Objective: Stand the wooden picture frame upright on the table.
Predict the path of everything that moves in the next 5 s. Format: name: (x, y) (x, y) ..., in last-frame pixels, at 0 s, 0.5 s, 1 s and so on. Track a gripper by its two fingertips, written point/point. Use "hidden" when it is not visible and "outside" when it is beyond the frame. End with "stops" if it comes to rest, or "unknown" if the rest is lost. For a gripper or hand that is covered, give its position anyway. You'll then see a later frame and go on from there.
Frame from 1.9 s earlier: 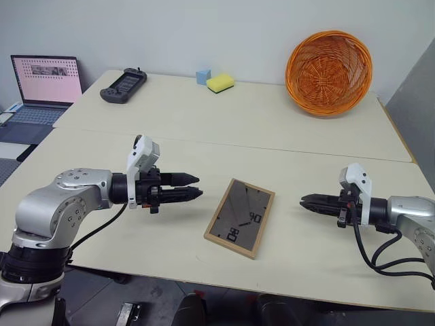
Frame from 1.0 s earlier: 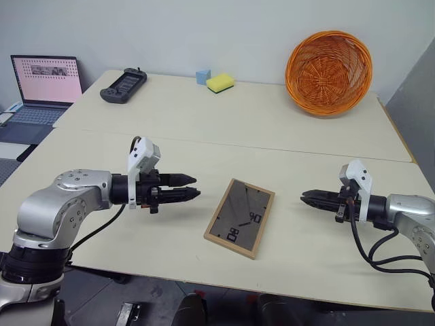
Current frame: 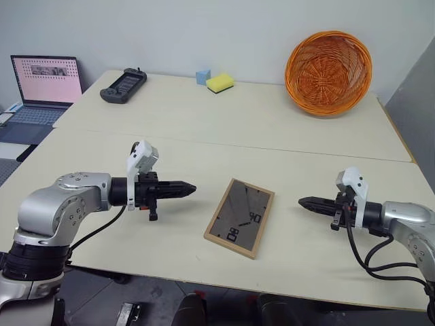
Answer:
left gripper: (196, 188)/(195, 187) (202, 209)/(200, 208) (213, 213)/(211, 213) (215, 214)/(213, 213) (208, 208)/(206, 208) (204, 195)/(202, 196) (210, 209)/(207, 210) (217, 213)/(208, 219) (223, 216)/(212, 223) stops
right gripper: (298, 202)/(299, 200) (294, 202)/(295, 200) (289, 202)/(290, 202) (272, 203)/(273, 202) (276, 203)/(277, 202) (284, 204)/(285, 204) (284, 215)/(285, 213) (285, 215)/(287, 213) (282, 220)/(284, 219) (269, 220)/(271, 219) (260, 214)/(262, 212)

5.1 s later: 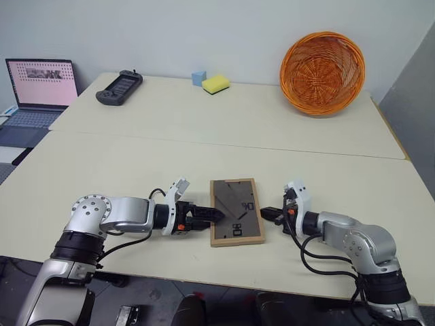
wooden picture frame: (236, 213) (236, 213) (237, 213) (234, 210) (232, 209) (235, 205) (228, 192) (225, 169) (234, 161) (237, 158) (234, 157)
left gripper: (226, 216)/(213, 223) (220, 217)/(209, 225) (226, 217)/(214, 225) (228, 216)/(216, 225) (228, 216)/(217, 223) (227, 215)/(221, 219) (219, 204)/(214, 207) (213, 184)/(208, 184) (218, 177)/(213, 173) (222, 173)/(216, 170) (217, 174)/(213, 170)
right gripper: (259, 212)/(260, 211) (271, 215)/(273, 213) (265, 215)/(266, 214) (257, 210)/(258, 209) (256, 209)/(257, 208) (261, 209)/(262, 208) (272, 208)/(273, 207) (279, 194)/(282, 191) (271, 169)/(275, 164) (249, 150)/(257, 141) (242, 151)/(249, 142)

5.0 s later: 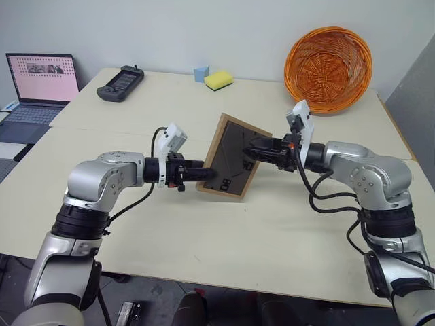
wooden picture frame: (234, 157) (235, 156) (233, 150) (237, 146) (236, 144) (231, 142) (225, 139) (230, 152) (238, 160) (243, 159) (243, 153)
left gripper: (217, 174)/(213, 170) (219, 172)/(214, 169) (218, 167)/(214, 165) (222, 163)/(218, 162) (222, 161)/(218, 160) (217, 157)/(212, 158) (211, 153)/(207, 155) (217, 162)/(213, 164) (225, 168)/(220, 170) (230, 166)/(224, 169) (230, 163)/(224, 166)
right gripper: (242, 151)/(249, 142) (231, 145)/(243, 137) (248, 153)/(255, 144) (248, 150)/(259, 141) (241, 145)/(257, 135) (260, 150)/(275, 136) (279, 156)/(294, 137) (275, 146)/(285, 140) (267, 132)/(268, 151) (261, 132)/(261, 159) (258, 139)/(258, 160)

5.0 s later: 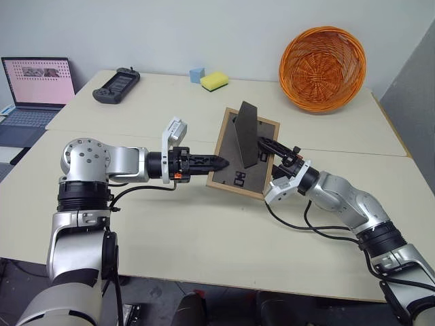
wooden picture frame: (243, 153) (243, 154) (244, 159) (241, 165) (239, 165) (237, 167) (237, 163) (240, 151) (243, 144) (239, 150) (241, 151)
left gripper: (230, 163)/(224, 166) (229, 164)/(224, 166) (229, 170)/(224, 172) (227, 172)/(221, 175) (226, 170)/(219, 175) (225, 166)/(212, 176) (205, 163)/(197, 166) (205, 172)/(196, 163) (205, 179)/(195, 160) (205, 168)/(194, 149) (207, 167)/(196, 149)
right gripper: (258, 139)/(258, 160) (258, 140)/(258, 159) (258, 145)/(258, 161) (257, 145)/(258, 156) (256, 144)/(257, 154) (255, 146)/(256, 156) (253, 149)/(255, 157) (246, 159)/(252, 160) (239, 170)/(248, 165) (232, 175)/(241, 171) (230, 178)/(244, 171)

